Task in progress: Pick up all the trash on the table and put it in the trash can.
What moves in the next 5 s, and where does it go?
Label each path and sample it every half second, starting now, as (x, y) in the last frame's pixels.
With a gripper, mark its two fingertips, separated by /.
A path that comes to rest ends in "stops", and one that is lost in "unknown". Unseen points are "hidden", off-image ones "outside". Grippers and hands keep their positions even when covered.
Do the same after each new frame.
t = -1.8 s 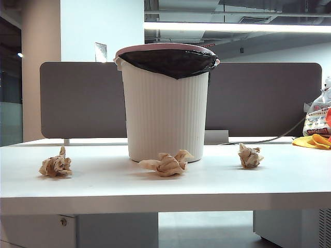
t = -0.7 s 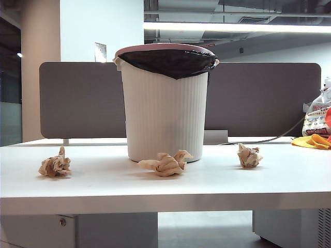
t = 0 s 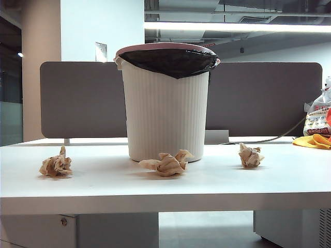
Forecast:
crumpled brown paper ball: (56, 164) (56, 164) (56, 164) (56, 164) (56, 164) (59, 158) (103, 60) (133, 44) (157, 32) hidden hidden
robot's left gripper: outside (20, 68)/(22, 67) (48, 116)/(50, 116) (37, 159)/(73, 155) (36, 156)/(74, 152) (49, 168)/(53, 168) (103, 55)/(105, 54) (152, 11)/(153, 10) (148, 42)/(165, 33) (142, 19)/(169, 3) (127, 22)/outside

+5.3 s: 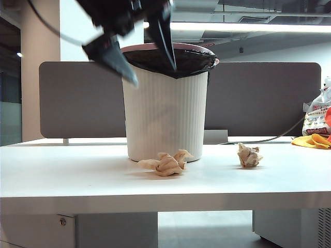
twisted brown paper wad: (167, 164) (165, 164) (171, 166) (188, 143) (183, 11) (167, 34) (165, 39) hidden hidden hidden hidden
robot's left gripper: (138, 84)/(176, 68) (147, 148)/(188, 143) (148, 173)/(189, 172) (172, 158)/(175, 158) (170, 5)/(172, 4) (147, 36)/(149, 36) (139, 43)/(168, 38) (152, 11)/outside (218, 57)/(257, 39) (230, 133)/(270, 126) (238, 147)/(277, 140)
robot's right gripper: outside (238, 22)/(238, 22) (231, 15)/(232, 15) outside outside outside outside outside outside outside outside

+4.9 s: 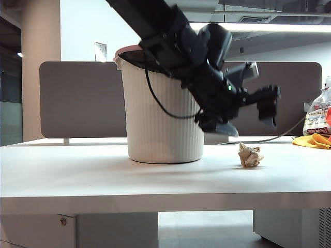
crumpled brown paper ball: (250, 156) (254, 154) (260, 92) (211, 2) (165, 22) (149, 48) stops
robot's left gripper: (238, 136)/(276, 128) (253, 150)/(255, 149) (260, 81)/(262, 80) outside (149, 19)/(151, 19) (134, 24)/(164, 19) outside outside outside (21, 112)/(23, 111) (18, 110)/(20, 109)
robot's right gripper: outside outside outside outside outside outside outside outside (307, 19)/(308, 20) (308, 134)/(309, 134) (313, 153)/(321, 155)

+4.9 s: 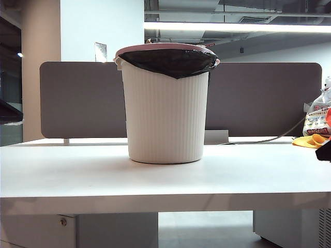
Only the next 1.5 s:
robot's left gripper: (18, 110)/(20, 109) (14, 98)/(16, 97) outside outside
robot's right gripper: (316, 153)/(317, 154) (314, 153)/(320, 155) outside outside

